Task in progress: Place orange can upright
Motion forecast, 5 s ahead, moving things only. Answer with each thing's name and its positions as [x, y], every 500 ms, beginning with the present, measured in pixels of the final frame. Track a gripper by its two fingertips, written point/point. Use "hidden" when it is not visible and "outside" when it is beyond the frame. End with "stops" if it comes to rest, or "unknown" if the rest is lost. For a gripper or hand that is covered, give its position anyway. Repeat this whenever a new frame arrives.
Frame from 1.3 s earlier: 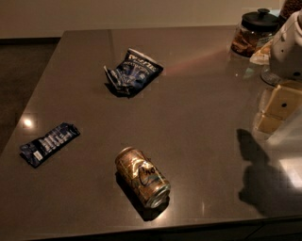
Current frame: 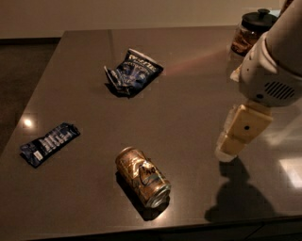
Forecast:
orange can: [143, 177] [143, 177] [143, 177] [143, 177] [143, 177] [143, 177] [143, 177] [143, 177] [145, 177] [144, 158] [143, 139]
robot gripper: [224, 158]/[233, 128] [190, 175]/[206, 144] [159, 186]/[181, 153] [130, 195]/[158, 159] [123, 194]/[155, 159] [112, 193]/[151, 158] [101, 192]/[147, 157] [108, 187]/[147, 157] [118, 181]/[142, 159] [117, 161]/[140, 141] [115, 141]/[138, 122]

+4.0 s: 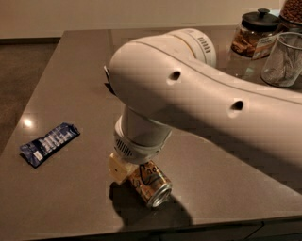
orange can: [145, 177] [144, 158] [143, 139] [146, 122] [155, 111] [163, 102] [171, 98] [179, 93] [180, 94] [178, 98] [176, 101]
robot gripper: [118, 181]/[142, 159] [117, 161]/[140, 141] [115, 141]/[138, 122] [118, 123]/[139, 105] [129, 109]/[146, 90] [140, 98]/[155, 78] [151, 92]/[168, 72] [161, 85]/[181, 67] [163, 87]/[184, 68] [161, 92]/[182, 72] [159, 96]/[181, 76]

